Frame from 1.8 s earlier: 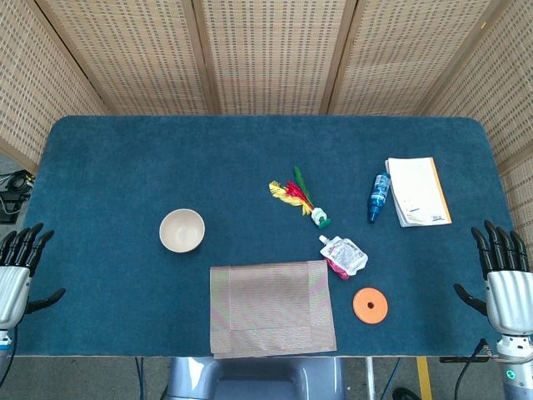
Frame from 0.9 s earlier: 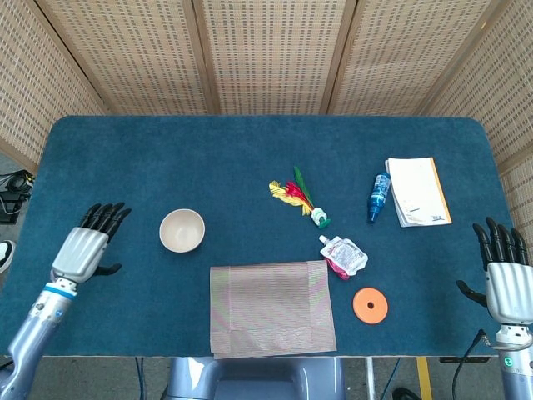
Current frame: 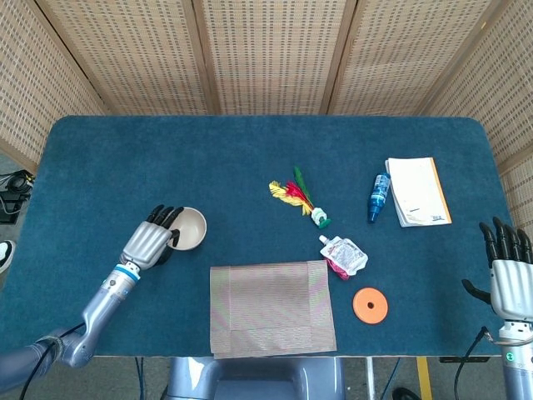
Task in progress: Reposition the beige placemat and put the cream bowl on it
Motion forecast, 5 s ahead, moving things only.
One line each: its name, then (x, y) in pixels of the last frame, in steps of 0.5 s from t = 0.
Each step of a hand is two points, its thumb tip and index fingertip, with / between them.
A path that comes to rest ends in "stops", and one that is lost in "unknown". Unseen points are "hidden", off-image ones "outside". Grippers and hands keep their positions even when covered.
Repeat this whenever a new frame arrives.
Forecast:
cream bowl: (184, 229) (167, 206) (126, 197) (110, 195) stops
left robot hand: (171, 248)/(175, 245) (151, 225)/(154, 221) (122, 221)/(121, 191) (129, 222)/(129, 172) (162, 284)/(177, 252) (183, 331)/(205, 315) (197, 351)/(219, 338) (210, 348)/(229, 339) (217, 352)/(239, 338) (221, 352)/(242, 338) (226, 346)/(238, 339)

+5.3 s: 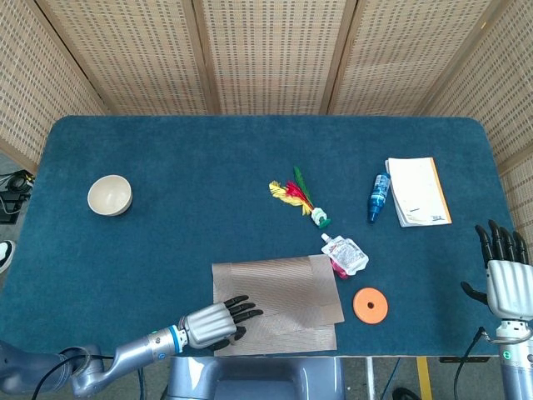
beige placemat: (276, 305) (275, 304) (271, 293) (263, 269) (242, 259) stops
left robot hand: (229, 342)/(236, 339) (236, 328)/(237, 330) (228, 228)/(232, 225) (196, 198)/(198, 193) (165, 204)/(171, 174) (132, 223)/(129, 164) (102, 250)/(97, 189) (95, 257)/(91, 197) (96, 258)/(93, 197) stops
right robot hand: (461, 283)/(476, 226) (461, 283)/(476, 226) (461, 283)/(476, 225) (459, 283)/(472, 226) (454, 284)/(465, 227) (424, 281)/(422, 225) (372, 295)/(348, 246) (334, 306)/(298, 269) (315, 309)/(282, 284) (305, 306)/(277, 285) (298, 302)/(272, 280)

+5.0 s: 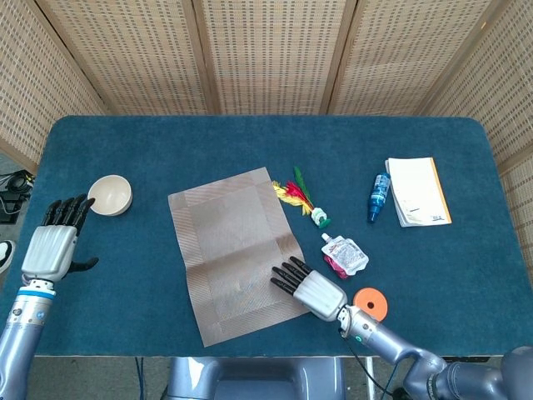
beige placemat: (242, 256) (238, 252) (239, 253) (239, 255) (251, 260) (278, 260) (309, 258) stops
left robot hand: (97, 259)/(95, 198) (99, 259)/(97, 200) (100, 261)/(99, 202) (101, 262)/(101, 202) (102, 262)/(102, 203) (102, 263)/(102, 204) (102, 263)/(102, 204) (111, 265)/(114, 207) (140, 271)/(158, 219) (187, 289)/(226, 256) (209, 293)/(247, 269)
right robot hand: (298, 302)/(272, 280) (292, 295)/(276, 282) (295, 298)/(288, 291) (294, 301)/(288, 294) (320, 296)/(314, 289) (349, 255)/(339, 247) (362, 204)/(337, 185) (386, 201)/(371, 169) (421, 249)/(420, 192) (417, 278)/(425, 222) (420, 278)/(429, 221)

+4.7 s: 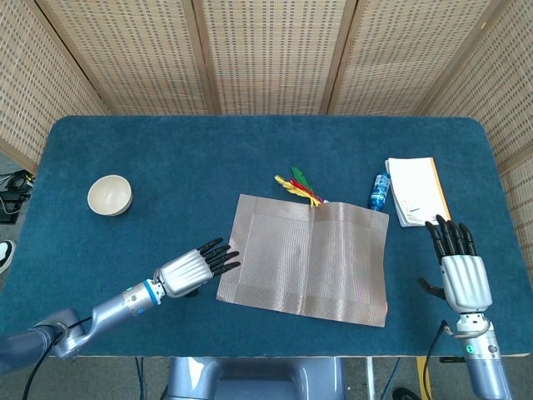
beige placemat: (306, 259) (306, 259) (306, 259) (310, 259) (313, 258) (314, 259) (311, 260) (293, 268) (271, 275) (263, 284) (263, 285)
left robot hand: (199, 292)/(240, 263) (215, 294)/(252, 273) (227, 289)/(258, 273) (234, 288)/(259, 276) (240, 288)/(255, 281) (241, 288)/(244, 288) (235, 290)/(237, 290) (209, 290)/(211, 289) (182, 290)/(184, 288) (186, 322)/(190, 318) (183, 325)/(199, 312)

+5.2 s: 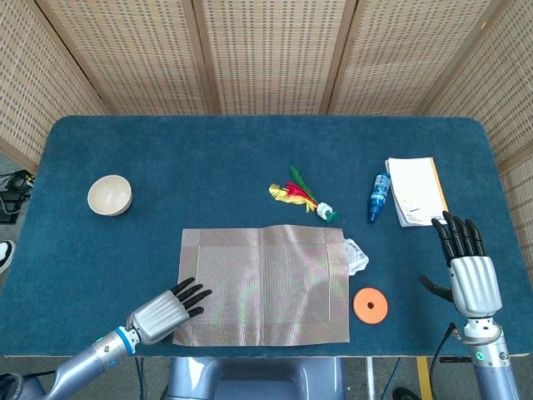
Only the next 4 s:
cream bowl: (110, 195) (110, 195) (110, 195) (110, 195) (112, 196) (159, 198) (247, 262) (263, 281) (260, 291)
left robot hand: (182, 326)/(203, 310) (152, 277)/(177, 225) (113, 236)/(122, 191) (113, 231)/(116, 198) (105, 217)/(107, 212) (146, 219)/(148, 215) (224, 277)/(227, 275) (241, 293)/(244, 291) (235, 301)/(265, 273)

